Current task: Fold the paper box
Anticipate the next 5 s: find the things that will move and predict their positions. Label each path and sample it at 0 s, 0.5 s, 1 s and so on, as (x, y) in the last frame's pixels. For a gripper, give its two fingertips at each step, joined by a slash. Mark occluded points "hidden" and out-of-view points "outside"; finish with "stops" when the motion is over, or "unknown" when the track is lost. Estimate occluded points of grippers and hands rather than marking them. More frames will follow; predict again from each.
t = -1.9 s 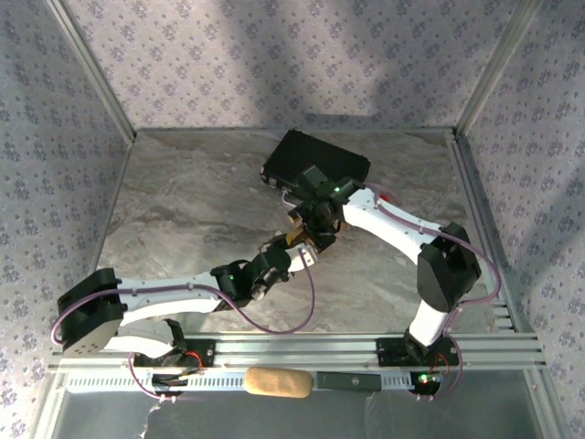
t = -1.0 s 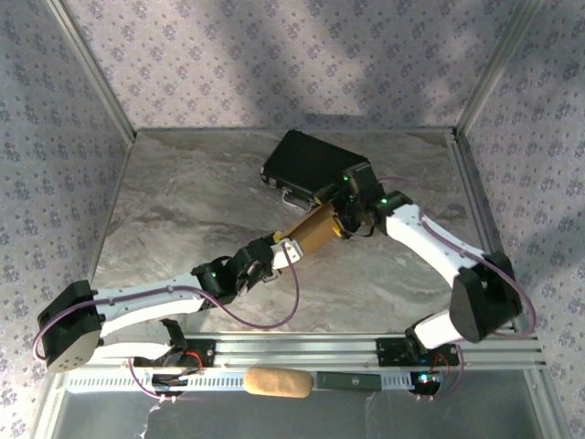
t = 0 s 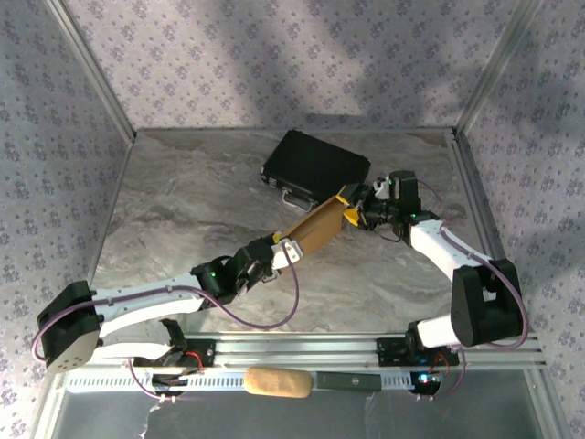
robot's left gripper: (279, 240)/(285, 250) (279, 240)/(285, 250) (280, 240)/(285, 249) (281, 239)/(287, 249) (281, 239)/(286, 248) (281, 239)/(288, 252) (261, 227)/(281, 245) (267, 231)/(271, 231) (282, 239)/(283, 239) (287, 239)/(287, 239) (257, 230)/(264, 226)
robot's right gripper: (338, 196)/(344, 212) (342, 206)/(346, 216) (343, 184)/(350, 203) (339, 197)/(345, 213) (340, 200)/(344, 211) stops

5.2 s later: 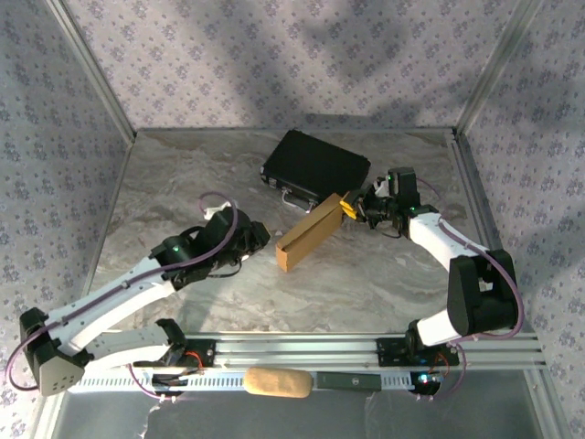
brown cardboard box: (310, 232) (310, 232) (310, 232) (311, 232) (312, 231) (312, 231) (312, 232) (310, 239) (306, 249) stops
robot's left gripper: (257, 238)/(265, 233) (272, 243)/(280, 236) (278, 246)/(283, 241) (279, 247)/(284, 242) (284, 245)/(285, 244) (285, 247)/(285, 247) (284, 248)/(285, 247) (266, 243)/(279, 237) (269, 251)/(282, 246) (244, 249)/(250, 244) (260, 252)/(264, 249)
robot's right gripper: (341, 203)/(343, 207) (340, 203)/(342, 208) (340, 203)/(342, 207) (341, 204)/(342, 207) (342, 203)/(343, 205) (342, 203)/(343, 205) (342, 202)/(343, 204) (344, 208)/(344, 210) (352, 249)/(359, 260) (306, 277)/(321, 288) (288, 281)/(301, 292)

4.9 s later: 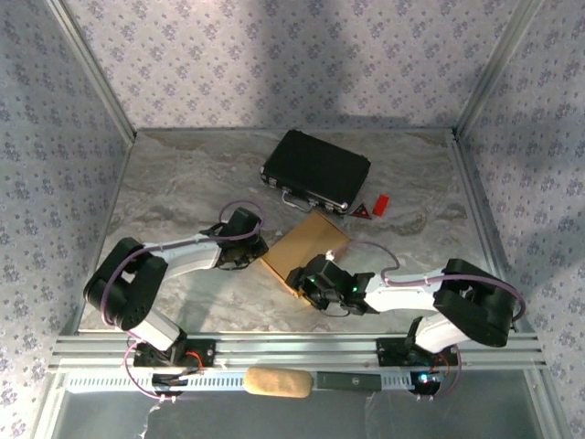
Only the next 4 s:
brown cardboard box: (305, 253) (305, 253) (304, 253) (297, 248) (289, 240) stops
robot's left gripper: (259, 253)/(264, 250) (259, 252)/(263, 248) (259, 250)/(263, 247) (240, 242)/(252, 233) (207, 226)/(223, 214) (175, 244)/(205, 226) (151, 242)/(184, 230) (155, 227)/(188, 221) (157, 220)/(189, 214)
robot's right gripper: (289, 281)/(302, 292) (288, 284)/(304, 297) (281, 279)/(296, 291) (266, 273)/(279, 285) (237, 248)/(250, 261) (359, 203)/(385, 218) (417, 237)/(450, 251) (413, 222)/(444, 234) (399, 203)/(431, 209)

